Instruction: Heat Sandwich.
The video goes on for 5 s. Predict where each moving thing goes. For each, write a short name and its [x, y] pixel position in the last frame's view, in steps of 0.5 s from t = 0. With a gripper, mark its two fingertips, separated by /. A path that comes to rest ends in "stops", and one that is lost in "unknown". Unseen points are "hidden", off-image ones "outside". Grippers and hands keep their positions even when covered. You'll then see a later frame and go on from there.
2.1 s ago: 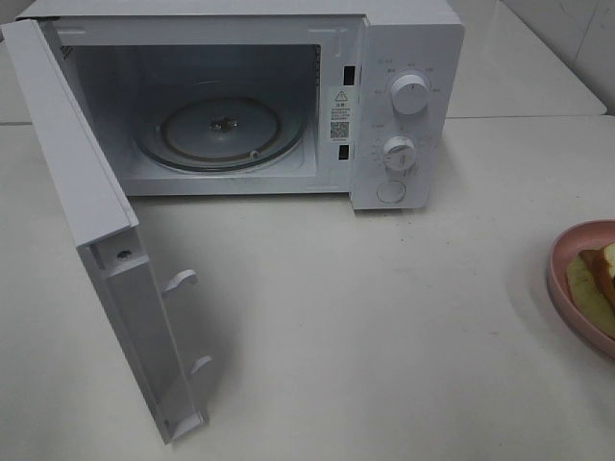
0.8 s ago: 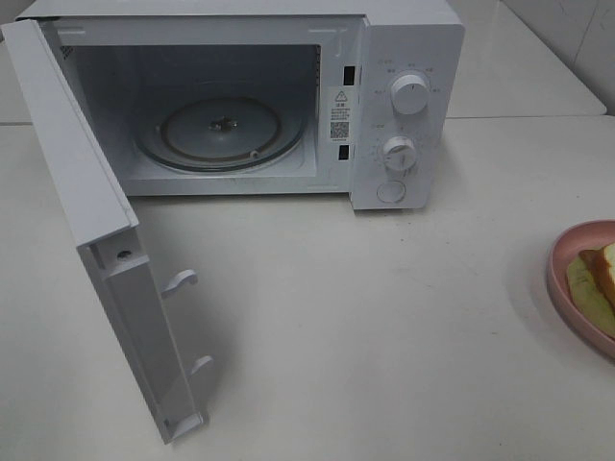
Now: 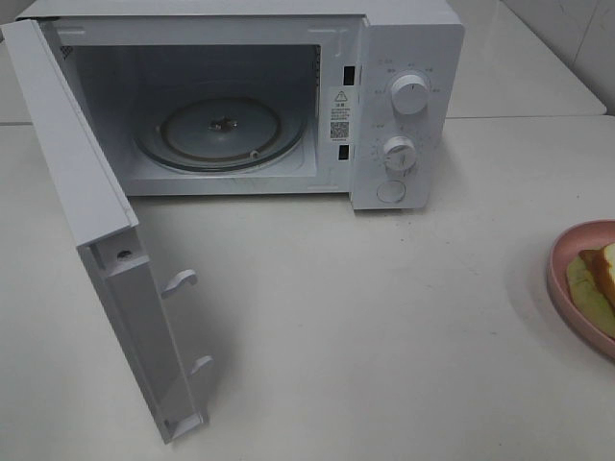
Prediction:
white microwave door: [100, 217] [100, 217] [100, 217] [100, 217] [100, 217] [100, 217] [100, 217] [100, 217] [100, 217] [125, 204] [157, 188]
left gripper: outside outside outside outside outside outside outside outside [34, 244]/[34, 181] [91, 237]/[77, 177] [162, 228]/[131, 174]

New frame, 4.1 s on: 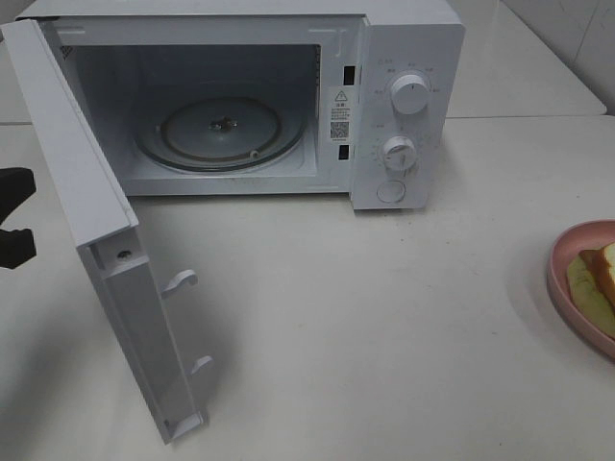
white microwave door: [100, 217] [132, 201] [163, 184] [191, 156] [200, 135] [202, 125] stops
left gripper: [34, 244]/[34, 181] [105, 235]/[88, 177] [177, 227]/[142, 173] [248, 180]/[199, 135] [299, 148]/[246, 109] [331, 129]/[275, 95] [343, 127]/[287, 97] [350, 126]/[293, 96] [359, 137]/[299, 104] [338, 193]/[281, 154] [256, 228]/[186, 203]

